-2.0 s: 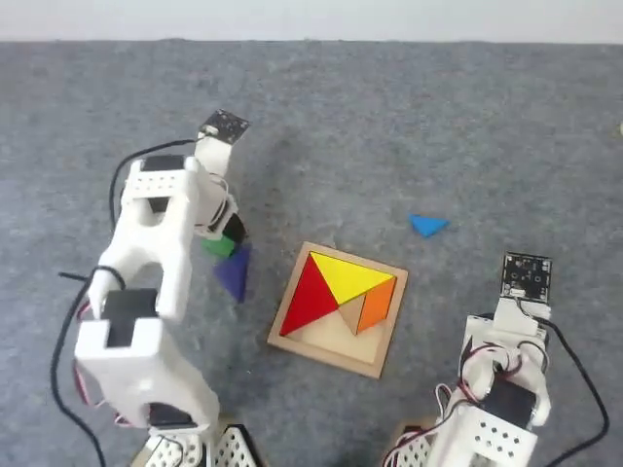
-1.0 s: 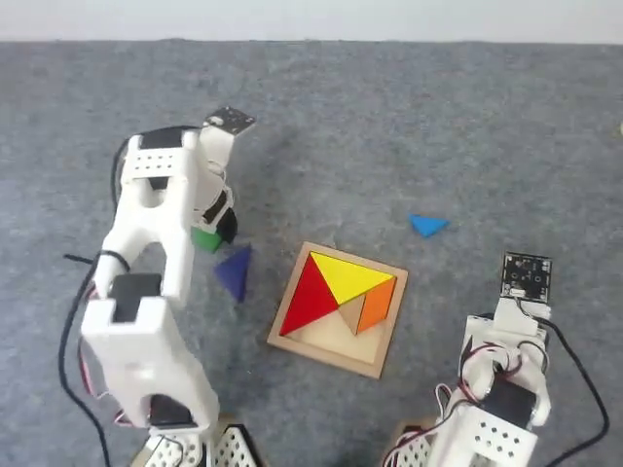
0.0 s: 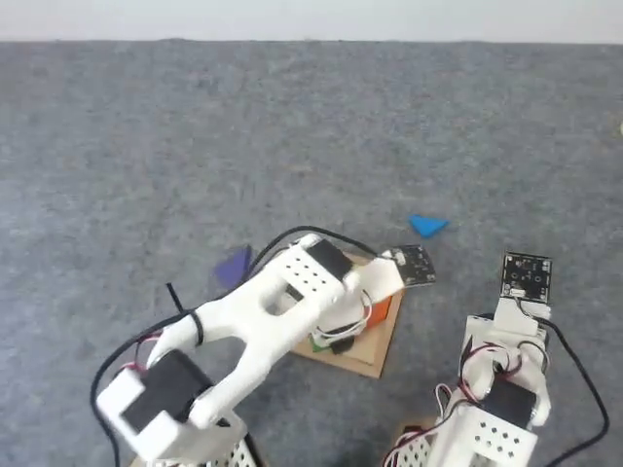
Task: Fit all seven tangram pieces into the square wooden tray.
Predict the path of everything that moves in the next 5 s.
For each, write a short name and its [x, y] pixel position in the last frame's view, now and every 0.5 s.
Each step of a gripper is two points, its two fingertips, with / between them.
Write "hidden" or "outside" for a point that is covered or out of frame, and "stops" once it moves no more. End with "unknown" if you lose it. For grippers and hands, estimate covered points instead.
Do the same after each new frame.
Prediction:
left gripper: [338, 351]/[313, 318] [345, 346]/[318, 314] [356, 344]/[319, 309] [355, 329]/[323, 302] [349, 321]/[326, 301] [348, 324]/[325, 303] [259, 274]/[220, 255] [253, 296]/[216, 269] [250, 254]/[210, 249] [244, 241]/[207, 240] [243, 239]/[207, 236]
right gripper: [477, 336]/[493, 338] [477, 336]/[493, 338] [477, 336]/[493, 338] [477, 336]/[493, 338] [477, 336]/[493, 338] [477, 336]/[493, 338] [477, 336]/[493, 338] [477, 336]/[493, 338] [463, 316]/[480, 313] [449, 292]/[471, 283] [443, 275]/[465, 260]

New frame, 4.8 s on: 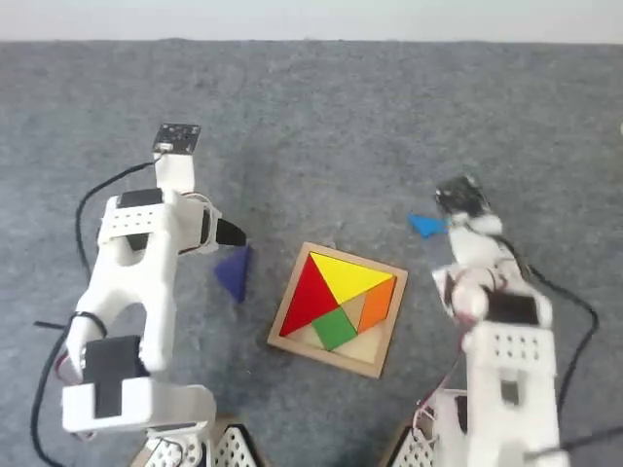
small blue triangle piece: [427, 225] [425, 225] [423, 225] hidden hidden hidden [352, 290] [316, 300] stops
left gripper: [245, 239]/[208, 236] [240, 239]/[204, 236] [235, 238]/[201, 236] [235, 238]/[201, 236] [235, 238]/[201, 236] [232, 238]/[197, 236] [228, 237]/[194, 236] [214, 231]/[181, 232] [214, 224]/[180, 224] [269, 265]/[234, 256] [300, 288]/[270, 273]
right gripper: [449, 284]/[473, 273] [434, 262]/[453, 240] [420, 240]/[432, 207] [418, 237]/[432, 207] [416, 234]/[431, 207] [380, 256]/[402, 241] [335, 283]/[365, 282] [299, 294]/[332, 289] [334, 246]/[369, 236] [415, 254]/[447, 248] [456, 317]/[479, 315]

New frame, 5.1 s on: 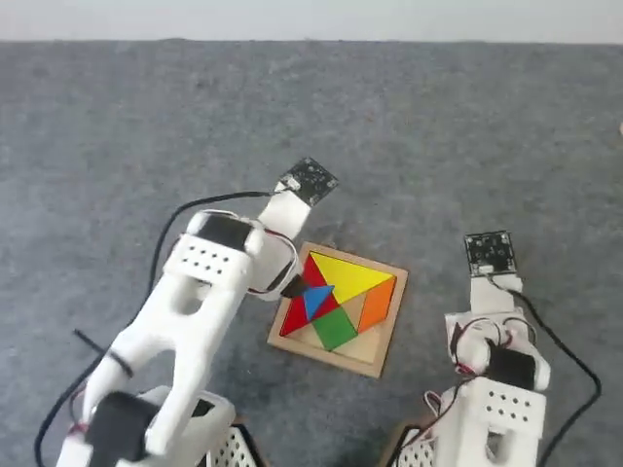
small blue triangle piece: [315, 300] [315, 300] [315, 300] [315, 300] [315, 300] [311, 306] [306, 313] [306, 314] [308, 320] [308, 326] [308, 333]
left gripper: [305, 291]/[275, 275] [299, 302]/[274, 286] [299, 300]/[277, 285] [310, 286]/[286, 274] [322, 284]/[297, 271] [318, 287]/[294, 274] [300, 287]/[276, 275] [294, 290]/[271, 277] [301, 308]/[278, 293] [304, 311]/[281, 296] [308, 315]/[285, 299]

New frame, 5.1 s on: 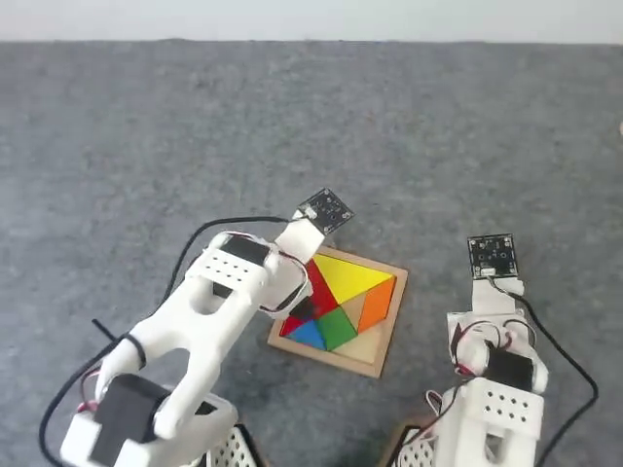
purple triangle piece: hidden hidden [235, 272] [235, 272] [235, 272] [235, 272] [234, 277] [250, 285] [293, 297] [318, 300] hidden
left gripper: [309, 315]/[285, 300] [306, 313]/[281, 299] [305, 340]/[280, 322] [287, 320]/[260, 303] [270, 300]/[239, 284] [253, 280]/[219, 266] [251, 282]/[219, 268] [268, 291]/[237, 275] [299, 308]/[283, 284] [312, 328]/[323, 294] [330, 350]/[349, 315]

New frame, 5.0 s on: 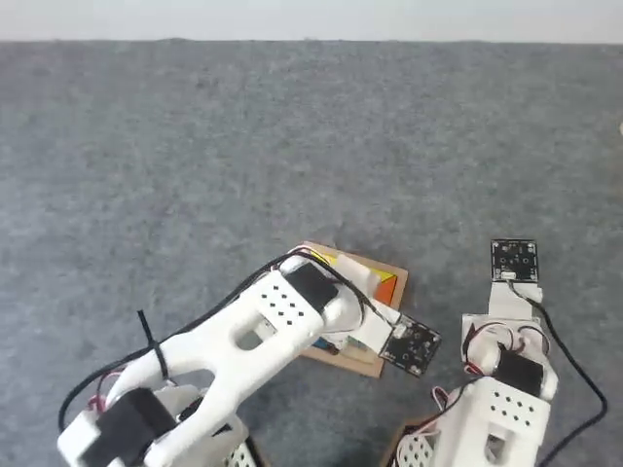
green square piece: hidden [335, 327] [335, 327] hidden hidden hidden [335, 327] [349, 321] [360, 317] stops
small blue triangle piece: [307, 334] [307, 334] [307, 334] [306, 334] [306, 334] [306, 334] [306, 334] [321, 329] [333, 326] stops
purple triangle piece: hidden [342, 333] [342, 333] hidden hidden hidden [348, 329] [369, 321] [386, 317] [384, 323] [383, 327]
square wooden tray: [340, 308] [340, 308] [340, 308] [340, 308] [340, 308] [340, 308] [340, 308] [353, 303] [363, 299] stops
left gripper: [330, 350]/[349, 315] [335, 269]/[318, 239] [227, 279]/[190, 273] [219, 288]/[183, 283] [211, 297]/[177, 293] [203, 306]/[170, 303] [203, 306]/[170, 303] [203, 306]/[170, 303] [203, 306]/[170, 303] [205, 306]/[171, 303] [210, 308]/[177, 305]
right gripper: [475, 333]/[494, 334] [468, 334]/[489, 333] [392, 327]/[411, 310] [371, 333]/[388, 312] [350, 339]/[365, 314] [329, 344]/[343, 315] [330, 326]/[351, 306] [354, 307]/[376, 292] [378, 298]/[402, 286] [393, 310]/[417, 298] [389, 325]/[414, 310]

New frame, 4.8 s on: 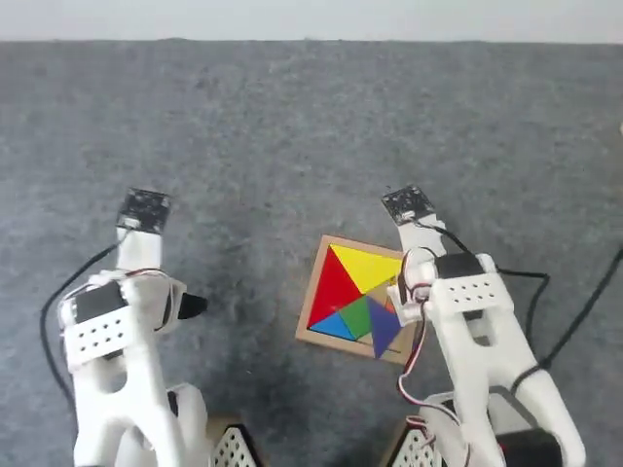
purple triangle piece: [383, 327] [383, 327] [381, 324] [388, 319] [395, 314] [399, 311] hidden [393, 317] [390, 325] [389, 333] [388, 334]
right gripper: [403, 317]/[427, 306] [367, 336]/[394, 315] [363, 330]/[391, 311] [379, 334]/[404, 315] [395, 339]/[418, 320] [394, 342]/[417, 322] [384, 335]/[408, 315] [389, 322]/[411, 304] [385, 327]/[407, 309] [395, 331]/[418, 313] [401, 333]/[423, 316]

